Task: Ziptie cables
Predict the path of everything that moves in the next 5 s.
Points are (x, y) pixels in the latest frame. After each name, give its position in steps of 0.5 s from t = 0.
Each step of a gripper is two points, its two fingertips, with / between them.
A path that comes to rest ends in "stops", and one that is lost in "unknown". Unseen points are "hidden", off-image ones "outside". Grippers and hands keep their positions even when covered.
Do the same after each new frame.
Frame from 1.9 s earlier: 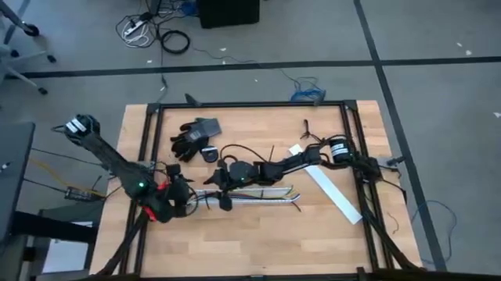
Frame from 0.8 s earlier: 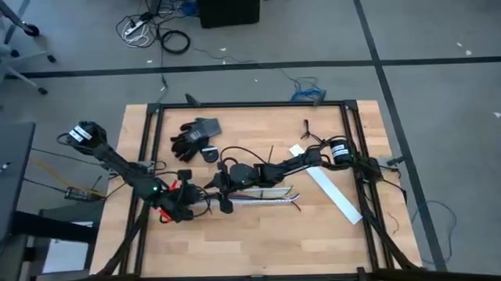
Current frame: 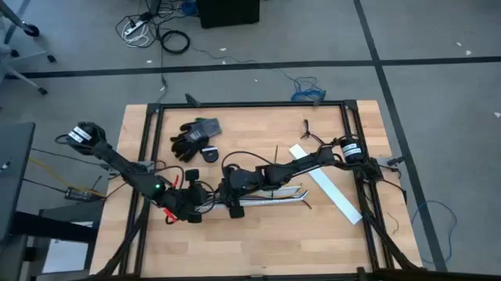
black zip tie: hidden hidden hidden hidden hidden hidden (223, 179) (217, 177) (213, 180) stops
left gripper: (213, 196)/(211, 204) (214, 196)/(212, 203) (214, 196)/(212, 203) (214, 196)/(213, 204) (214, 197)/(213, 205) (214, 197)/(213, 205) (214, 198)/(213, 205) (213, 198)/(211, 206) (211, 200)/(209, 211) (209, 199)/(206, 214) (212, 184)/(208, 204)
right gripper: (214, 192)/(215, 194) (214, 191)/(216, 194) (214, 193)/(216, 195) (215, 193)/(217, 196) (216, 193)/(217, 195) (215, 190)/(217, 193) (216, 188)/(220, 193) (222, 176)/(222, 187) (262, 173)/(263, 186) (297, 172)/(297, 186) (302, 169)/(304, 184)

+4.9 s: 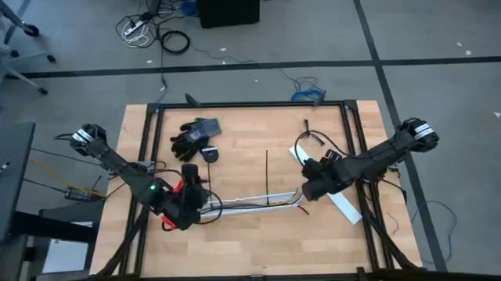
flat white duct cover: (326, 184) (326, 184) (326, 184) (326, 184) (326, 184) (326, 184) (324, 184) (322, 184) (316, 181) (312, 178) (312, 178)
left gripper: (211, 192)/(205, 212) (220, 154)/(218, 171) (228, 118)/(229, 130) (227, 118)/(228, 130) (226, 118)/(227, 130) (225, 118)/(226, 130) (224, 118)/(226, 130) (224, 118)/(226, 130) (223, 117)/(225, 130) (217, 113)/(219, 126) (214, 113)/(215, 124)
right gripper: (302, 171)/(304, 186) (301, 162)/(303, 176) (297, 154)/(300, 167) (298, 152)/(298, 164) (298, 150)/(297, 162) (298, 148)/(296, 159) (298, 150)/(295, 160) (297, 151)/(295, 161) (292, 152)/(290, 162) (286, 148)/(284, 159) (280, 147)/(278, 158)

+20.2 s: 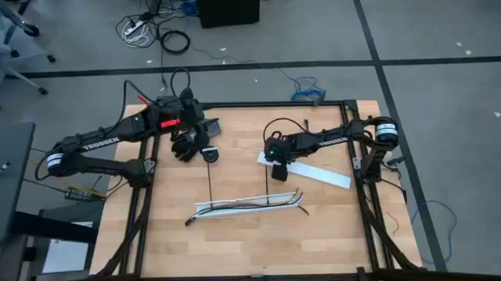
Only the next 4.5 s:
left gripper: (214, 107)/(218, 119) (214, 107)/(218, 119) (214, 107)/(218, 119) (214, 107)/(218, 119) (214, 106)/(218, 118) (213, 113)/(215, 126) (221, 123)/(222, 135) (229, 133)/(229, 144) stops
right gripper: (268, 152)/(266, 161) (268, 153)/(266, 161) (268, 153)/(267, 161) (268, 154)/(267, 162) (267, 154)/(266, 162) (265, 162)/(265, 169) (265, 163)/(265, 171) (265, 165)/(265, 173) stops

